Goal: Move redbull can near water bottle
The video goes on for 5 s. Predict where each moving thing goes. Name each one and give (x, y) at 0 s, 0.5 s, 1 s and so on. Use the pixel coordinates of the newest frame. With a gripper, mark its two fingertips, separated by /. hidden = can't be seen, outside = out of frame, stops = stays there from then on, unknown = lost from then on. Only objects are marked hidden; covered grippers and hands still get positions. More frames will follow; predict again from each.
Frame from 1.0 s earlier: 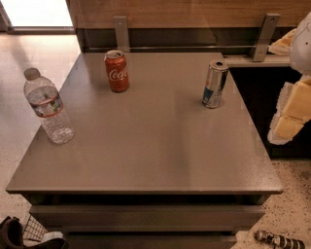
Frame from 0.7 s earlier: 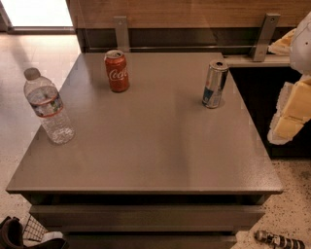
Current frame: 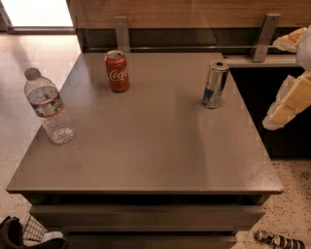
silver and blue Red Bull can: (215, 84) (215, 84) (215, 84) (215, 84) (215, 84) (215, 84) (215, 84) (213, 85) (210, 86) (209, 86) (208, 84)
robot gripper: (266, 124)/(275, 44) (250, 106)/(273, 40) (238, 97)/(266, 47) (224, 97)/(247, 59) (214, 98)/(233, 68) (207, 101)/(226, 72) (203, 102)/(223, 72) (202, 95)/(218, 76) (201, 88)/(213, 79) (200, 87)/(211, 78) (199, 85)/(210, 76)

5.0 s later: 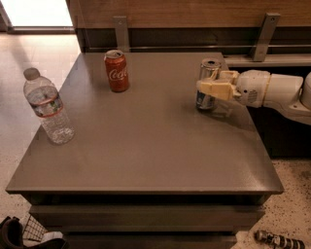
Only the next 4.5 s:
silver and blue Red Bull can: (208, 84) (182, 84) (156, 85) (129, 94) (114, 102) (105, 108) (97, 114) (95, 116) (94, 117) (93, 116)
robot gripper: (199, 85)/(210, 76) (171, 87)/(182, 76) (144, 89)/(154, 75) (116, 99)/(126, 85) (101, 107)/(110, 92) (93, 114)/(101, 98) (85, 121)/(92, 104) (84, 121)/(91, 105) (82, 122)/(89, 106) (81, 122)/(88, 106)

